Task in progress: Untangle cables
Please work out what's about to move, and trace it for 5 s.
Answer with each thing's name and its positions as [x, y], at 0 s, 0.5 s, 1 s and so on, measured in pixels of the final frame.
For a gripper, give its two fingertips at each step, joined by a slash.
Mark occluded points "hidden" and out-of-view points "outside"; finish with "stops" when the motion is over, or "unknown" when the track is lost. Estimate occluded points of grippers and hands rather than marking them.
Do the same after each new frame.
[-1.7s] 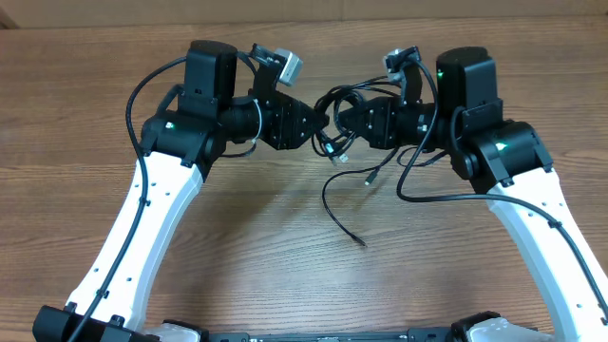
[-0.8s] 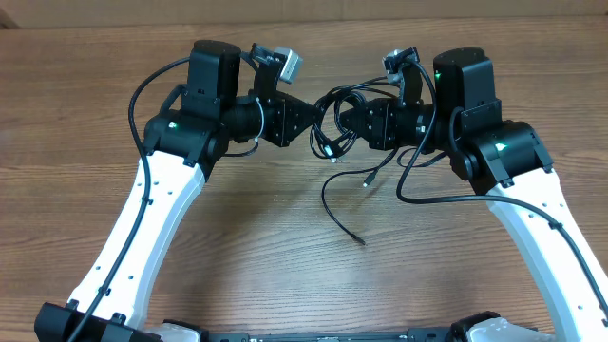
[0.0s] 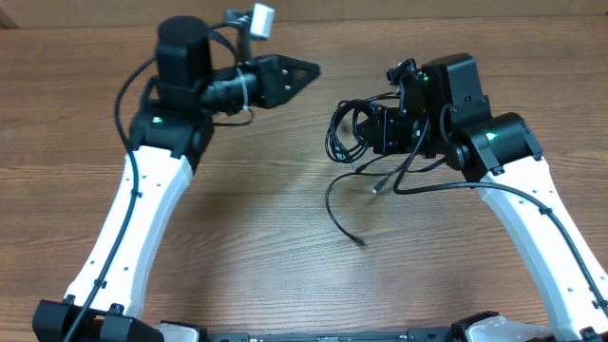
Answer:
tangled black cables: [355, 145] [349, 141] [343, 137] stops
robot's left gripper: [315, 69]/[316, 69] [321, 116]/[323, 117] [304, 114]/[318, 118] [312, 116]/[320, 119] [310, 116]/[321, 119] [315, 117]/[315, 117] [324, 89]/[325, 89] [286, 99]/[304, 91] [317, 113]/[326, 114] [305, 112]/[315, 113] [315, 117]/[315, 117]
robot's right gripper: [362, 131]/[362, 131] [351, 121]/[352, 121] [347, 123]/[347, 123] [341, 124]/[341, 124] [343, 123]/[343, 123] [344, 123]/[344, 123] [354, 131]/[354, 131] [356, 133]/[356, 133] [351, 128]/[351, 128] stops

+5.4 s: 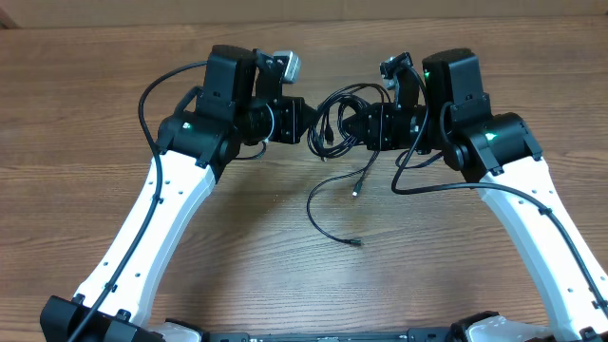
tangled black cables: [343, 135] [340, 148] [335, 154] [324, 165] [314, 172] [316, 167] [328, 158] [328, 161] [332, 161] [342, 158] [342, 161]
robot's left gripper: [318, 114]/[318, 114] [330, 93]/[330, 93] [300, 111]/[314, 108] [303, 124]/[318, 127] [314, 134]/[314, 134] [291, 117]/[291, 117] [327, 103]/[328, 103] [272, 84]/[285, 83] [262, 119]/[294, 118] [317, 128]/[347, 157] [331, 114]/[362, 160]
robot's right gripper: [348, 127]/[348, 127] [355, 135]/[355, 135] [349, 130]/[349, 130] [335, 140]/[335, 139] [326, 150]/[328, 148] [323, 161]/[347, 146] [326, 147]/[328, 144] [330, 153]/[330, 153] [335, 137]/[335, 137] [351, 106]/[351, 106] [344, 111]/[344, 111]

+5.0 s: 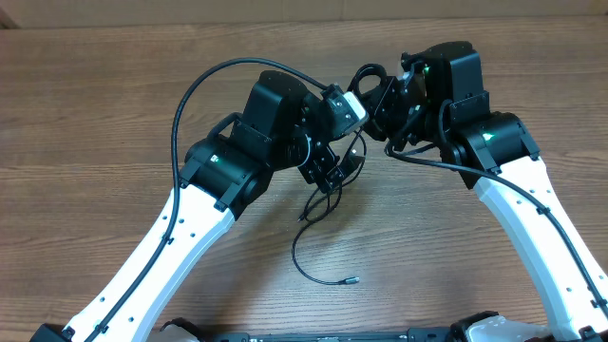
tangled black cables: [342, 161] [339, 170] [335, 177] [328, 182] [314, 181] [314, 181] [315, 181] [312, 174] [309, 174] [306, 176] [317, 179]
robot's left gripper: [331, 114]/[362, 160] [335, 128]/[344, 138] [330, 128]/[330, 128] [324, 139]/[324, 139] [303, 130]/[303, 130] [308, 137]/[308, 137] [308, 141]/[308, 141] [313, 140]/[313, 140] [314, 140]/[314, 141] [309, 141]/[309, 141] [335, 132]/[335, 132]
robot's right gripper: [344, 111]/[344, 111] [339, 115]/[339, 115] [341, 119]/[361, 133] [357, 136]/[396, 139] [346, 139]/[381, 125] [324, 119]/[342, 95] [321, 126]/[327, 106] [317, 136]/[320, 112] [319, 139]/[324, 110] [338, 111]/[358, 108] [346, 110]/[361, 118]

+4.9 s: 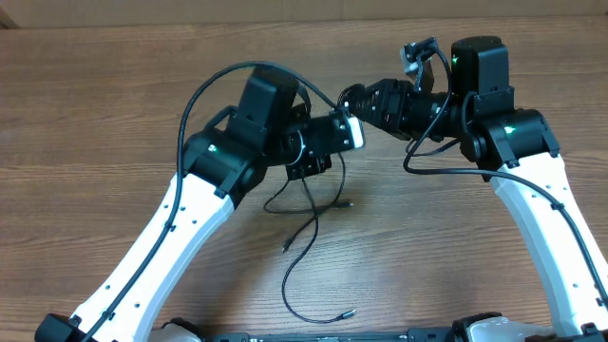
tangled black cables: [316, 179] [317, 179] [319, 175] [327, 179] [340, 161] [339, 149] [335, 143] [328, 145] [318, 151] [307, 160] [316, 167]
robot's left gripper: [338, 139]/[338, 139] [332, 128]/[332, 129] [345, 131]/[345, 131] [357, 141]/[357, 141] [349, 115]/[366, 155] [282, 103]/[314, 105] [300, 110]/[323, 95] [308, 103]/[324, 82] [318, 89]/[318, 88] [297, 113]/[297, 113] [314, 122]/[314, 122]
robot's right gripper: [345, 107]/[359, 114] [352, 114]/[361, 119] [356, 115]/[372, 128] [357, 110]/[365, 117] [360, 101]/[360, 101] [353, 76]/[353, 76] [342, 80]/[342, 80] [328, 90]/[328, 90] [327, 91]/[328, 91] [331, 117]/[355, 104] [327, 130]/[338, 109]

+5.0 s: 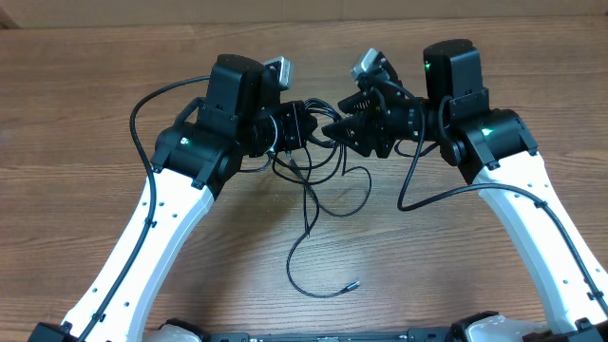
robot's left gripper: [314, 122]/[314, 122] [317, 124]/[317, 123] [323, 121]/[323, 121] [306, 130]/[306, 130] [315, 125]/[315, 125] [321, 129]/[321, 129] [320, 128]/[320, 128] [315, 130]/[315, 130] [318, 132]/[318, 132] [325, 136]/[325, 136] [335, 136]/[335, 136]
robot's right gripper: [327, 130]/[338, 109] [331, 123]/[336, 114] [339, 119]/[339, 119] [371, 105]/[371, 105] [343, 134]/[357, 117] [339, 132]/[339, 132] [377, 112]/[378, 112] [343, 124]/[363, 113] [334, 136]/[347, 117] [345, 123]/[345, 123] [364, 113]/[364, 113]

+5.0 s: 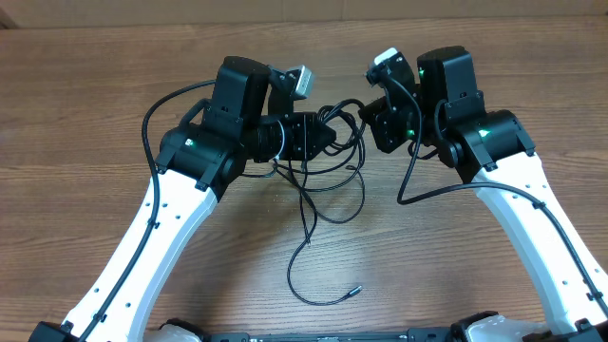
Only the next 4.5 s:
tangled black cables: [327, 167] [331, 168] [330, 171] [329, 173] [329, 175] [330, 178] [331, 181] [331, 184] [331, 187] [310, 187]
robot's left gripper: [335, 136]/[335, 136] [340, 139]/[341, 139] [341, 140]/[341, 140] [333, 142]/[333, 142] [328, 144]/[329, 144] [345, 139]/[345, 140] [358, 137]/[359, 137] [365, 138]/[365, 138] [364, 140]/[365, 140] [298, 128]/[298, 128]
robot's right gripper: [364, 113]/[364, 113] [377, 123]/[377, 123] [409, 123]/[409, 123] [369, 126]/[399, 120] [363, 156]/[377, 127] [362, 154]/[369, 130] [363, 156]/[371, 128] [362, 151]/[369, 122] [362, 142]/[362, 142] [371, 139]/[371, 139]

